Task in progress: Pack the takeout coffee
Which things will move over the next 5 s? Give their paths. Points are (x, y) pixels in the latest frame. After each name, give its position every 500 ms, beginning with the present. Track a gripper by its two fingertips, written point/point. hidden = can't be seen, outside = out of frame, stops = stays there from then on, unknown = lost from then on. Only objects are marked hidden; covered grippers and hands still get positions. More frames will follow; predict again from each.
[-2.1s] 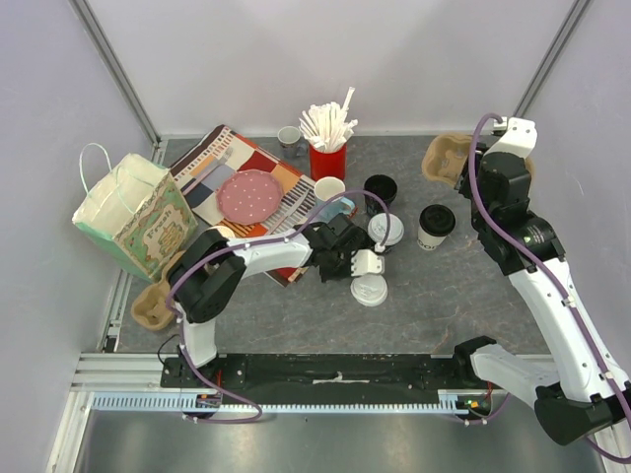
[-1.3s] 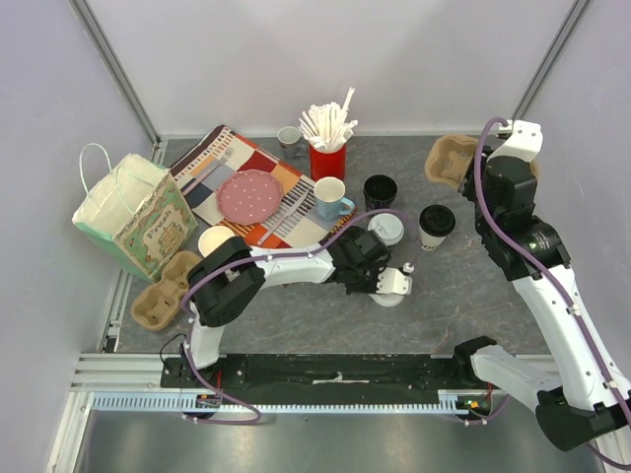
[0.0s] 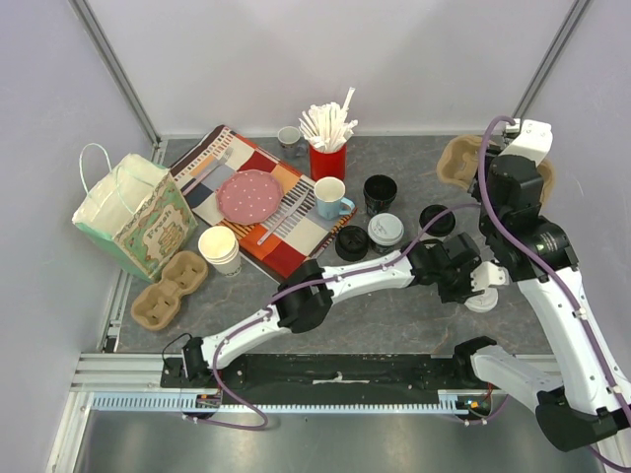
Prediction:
green paper bag: (136, 216) (136, 216) (136, 216) (136, 216) (136, 216) (130, 210) (120, 201) (175, 208) (285, 229) (319, 268) (318, 283)
brown cardboard cup carrier: (495, 171) (495, 158) (489, 146) (463, 142) (457, 143) (457, 143) (458, 144) (461, 145) (466, 146) stops
robot's left gripper: (463, 297)/(463, 302) (449, 284)/(448, 300) (352, 237)/(355, 259) (137, 187)/(168, 200) (114, 200)/(144, 209) (118, 206)/(139, 213) (129, 217)/(129, 217) (140, 154)/(140, 154) (264, 192)/(264, 192) (292, 266)/(292, 266) (294, 281)/(294, 281)
robot's right gripper: (487, 168)/(505, 172) (487, 156)/(505, 161) (483, 144)/(501, 149) (460, 140)/(477, 143) (454, 140)/(471, 143) (455, 141)/(472, 144) (455, 141)/(472, 144) (456, 141)/(473, 144) (466, 144)/(483, 147) (467, 146)/(485, 150) (467, 149)/(484, 153)

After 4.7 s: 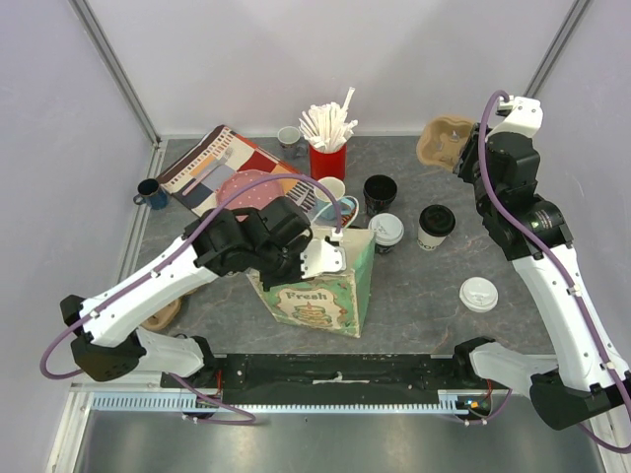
brown cardboard cup carrier: (467, 150) (468, 152) (462, 152) (430, 160) (376, 188) (336, 213) (333, 220) (332, 236) (332, 240) (326, 242) (323, 232)
robot's left gripper: (291, 278)/(291, 278) (301, 290)/(301, 290) (319, 267)/(321, 303) (278, 194)/(296, 229) (291, 210)/(300, 242) (303, 239)/(303, 239) (298, 253)/(298, 253) (301, 247)/(301, 247) (300, 243)/(300, 243) (302, 244)/(302, 244) (303, 238)/(303, 238)
robot's right gripper: (467, 148)/(484, 152) (467, 148)/(485, 152) (466, 150)/(483, 154) (423, 153)/(437, 154) (390, 178)/(393, 179) (340, 210)/(345, 211) (335, 221)/(343, 223) (336, 232)/(344, 233) (336, 242)/(346, 242) (331, 241)/(341, 237) (334, 215)/(344, 213)

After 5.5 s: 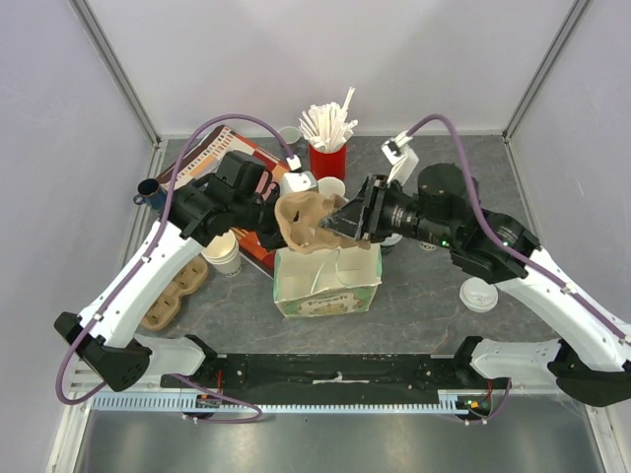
brown cardboard cup carrier: (319, 223) (325, 246) (326, 261) (326, 266) (318, 273) (328, 274) (330, 279) (327, 285) (328, 288) stops
robot's left gripper: (301, 242)/(301, 242) (303, 246)/(303, 246) (304, 244)/(304, 244) (301, 243)/(301, 243) (301, 242)/(301, 242) (295, 241)/(295, 241) (299, 244)/(299, 244) (298, 244)/(301, 248) (298, 242)/(301, 248) (296, 238)/(302, 250) (294, 232)/(304, 250)
robot's right gripper: (322, 221)/(333, 221) (339, 249)/(351, 247) (329, 256)/(344, 255) (323, 261)/(339, 258) (325, 276)/(340, 271) (334, 275)/(349, 271) (321, 279)/(335, 274) (323, 287)/(337, 283) (316, 289)/(338, 281) (312, 289)/(346, 276) (309, 280)/(344, 266)

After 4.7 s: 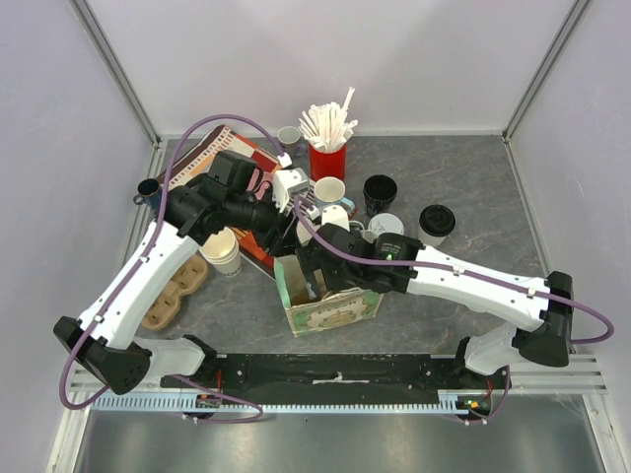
robot's left gripper: (295, 236)/(303, 251) (293, 231)/(304, 250) (285, 226)/(297, 248) (267, 217)/(282, 241) (261, 217)/(278, 242) (252, 229)/(271, 250) stops
robot's right gripper: (310, 284)/(344, 270) (312, 277)/(346, 262) (300, 251)/(334, 234) (304, 210)/(342, 194) (354, 114)/(398, 121) (458, 153)/(484, 164) (434, 203)/(452, 198) (422, 211)/(434, 203) (426, 221)/(434, 215) (422, 223)/(426, 220) (424, 222)/(424, 222)

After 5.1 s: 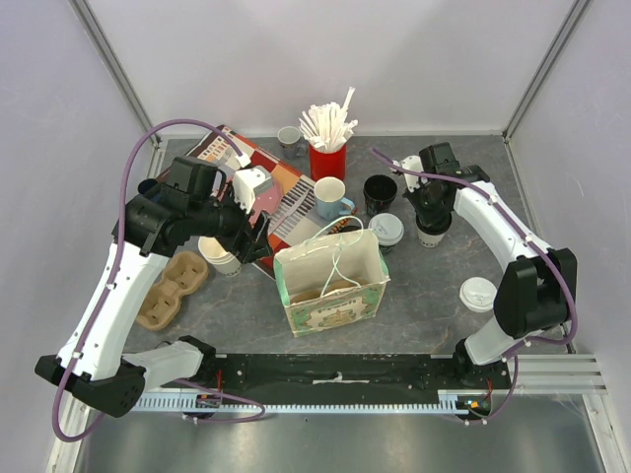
white coffee cup with black lid: (432, 225) (434, 178) (354, 166) (306, 218) (324, 249) (312, 269) (312, 281) hidden hidden hidden hidden
robot's left gripper: (254, 232)/(272, 251) (255, 232)/(273, 251) (260, 234)/(277, 254) (267, 241)/(281, 257) (272, 244)/(286, 260) (283, 254)/(288, 260) (289, 258)/(289, 258) (289, 262)/(289, 262) (287, 259)/(287, 259) stops
robot's right gripper: (424, 222)/(424, 222) (428, 177)/(428, 177) (356, 167)/(356, 167) (313, 224)/(313, 224) (331, 252)/(331, 252) (315, 274)/(315, 274) (309, 288)/(309, 288) (310, 299)/(310, 299) (306, 307)/(306, 307) (305, 311)/(305, 308) (305, 317)/(309, 296)

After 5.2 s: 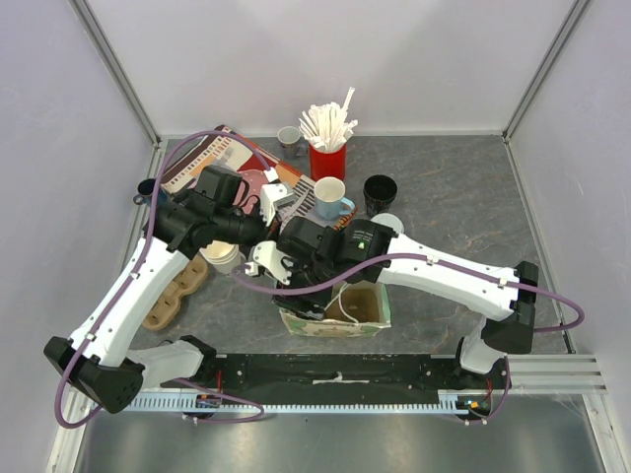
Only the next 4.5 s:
brown cardboard cup carrier: (339, 302) (336, 297) (335, 295) (333, 295) (330, 298) stops
robot's left gripper: (289, 257)/(289, 257) (291, 259)/(291, 259) (291, 260)/(291, 260) (289, 266)/(289, 266) (283, 267)/(283, 267) stops
robot's right gripper: (301, 316)/(306, 290) (294, 294)/(305, 263) (284, 276)/(298, 241) (356, 148)/(381, 143) (399, 212)/(416, 206) (378, 233)/(388, 223) (368, 230)/(377, 223) (370, 230)/(379, 223) stops

